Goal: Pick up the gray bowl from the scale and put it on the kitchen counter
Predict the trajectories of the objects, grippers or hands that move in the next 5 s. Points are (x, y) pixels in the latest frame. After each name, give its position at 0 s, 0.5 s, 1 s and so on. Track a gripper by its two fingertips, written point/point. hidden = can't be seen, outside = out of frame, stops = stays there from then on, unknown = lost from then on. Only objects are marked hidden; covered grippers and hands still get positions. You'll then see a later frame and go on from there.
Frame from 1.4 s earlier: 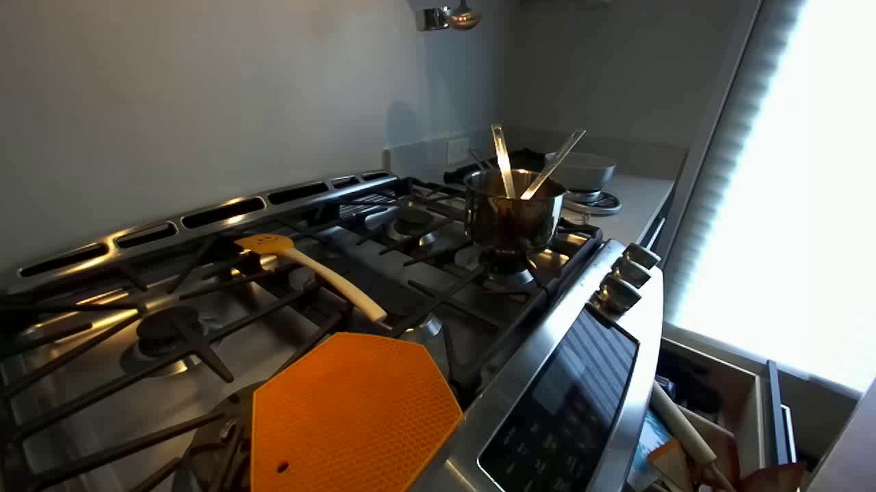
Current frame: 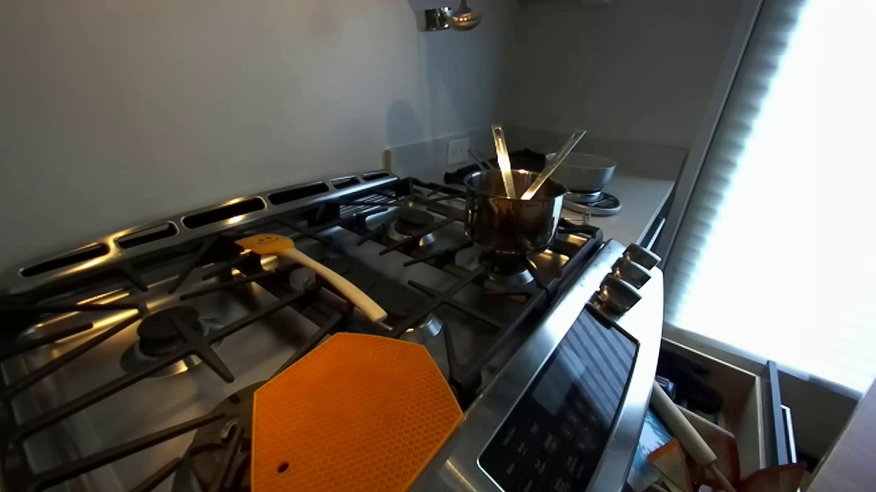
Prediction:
gray bowl: (579, 171) (579, 171) (579, 171) (579, 171) (579, 171) (579, 171) (579, 171) (579, 171) (578, 171) (579, 170) (600, 149)
gripper: outside (739, 54)/(697, 40) (712, 80)/(673, 69) (702, 78)/(662, 69) (679, 108)/(639, 104) (668, 132)/(630, 126) (649, 154)/(613, 149) (631, 168)/(598, 162) (611, 173)/(599, 170) (613, 169)/(611, 169) (625, 129)/(623, 128)

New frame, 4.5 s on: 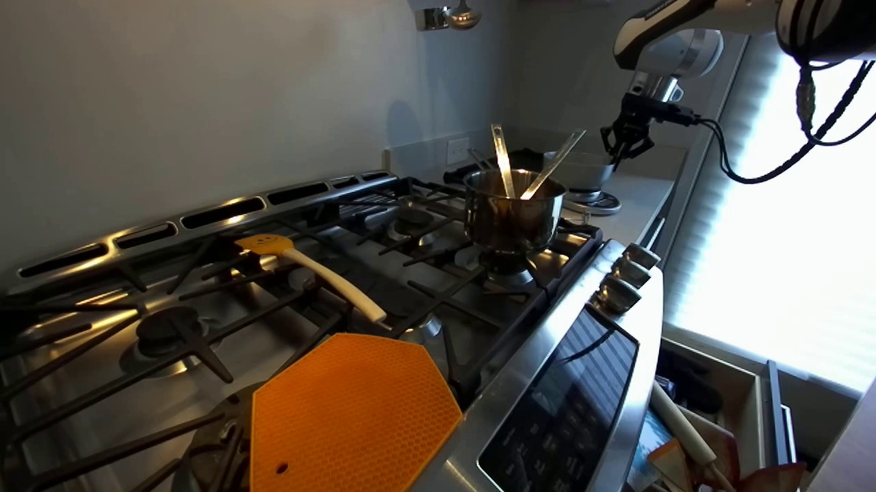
gray bowl: (578, 171) (599, 151) (620, 131) (636, 119) (631, 141) (634, 153) (634, 165) (631, 176) stops
gripper: (613, 171)/(611, 170) (624, 131)/(621, 130) (663, 121)/(660, 120) (669, 125)/(666, 124) (663, 150)/(661, 148) (662, 161)/(660, 159) (666, 173)/(664, 172) (662, 183)/(660, 182) (661, 187)/(659, 186) (664, 183)/(647, 176) (666, 163)/(632, 154)

